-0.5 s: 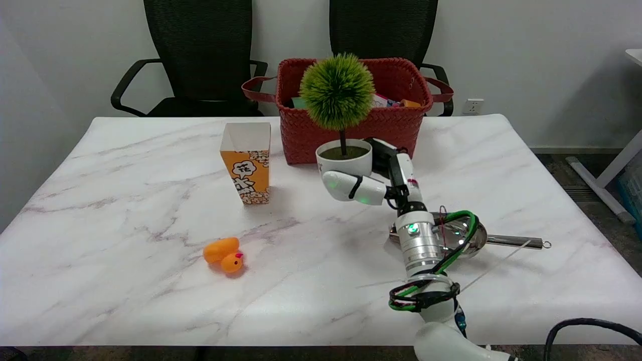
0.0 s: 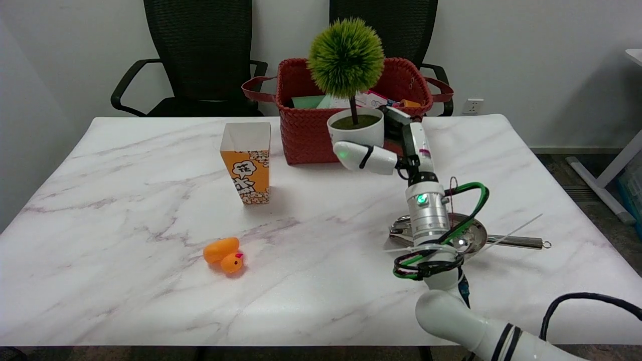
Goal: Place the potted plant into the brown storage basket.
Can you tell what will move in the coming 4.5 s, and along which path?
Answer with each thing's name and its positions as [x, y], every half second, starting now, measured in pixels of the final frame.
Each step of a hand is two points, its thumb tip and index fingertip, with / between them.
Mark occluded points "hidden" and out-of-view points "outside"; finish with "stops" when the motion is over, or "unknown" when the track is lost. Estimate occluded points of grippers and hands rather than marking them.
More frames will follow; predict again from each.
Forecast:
white five-fingered robot hand: [337, 148]/[375, 110] [351, 123]/[388, 88] [365, 97]/[401, 65] [362, 70]/[396, 50] [360, 60]/[396, 36] [368, 75]/[408, 22] [375, 90]/[420, 8] [390, 104]/[437, 6] [409, 116]/[459, 13] [428, 129]/[481, 21]

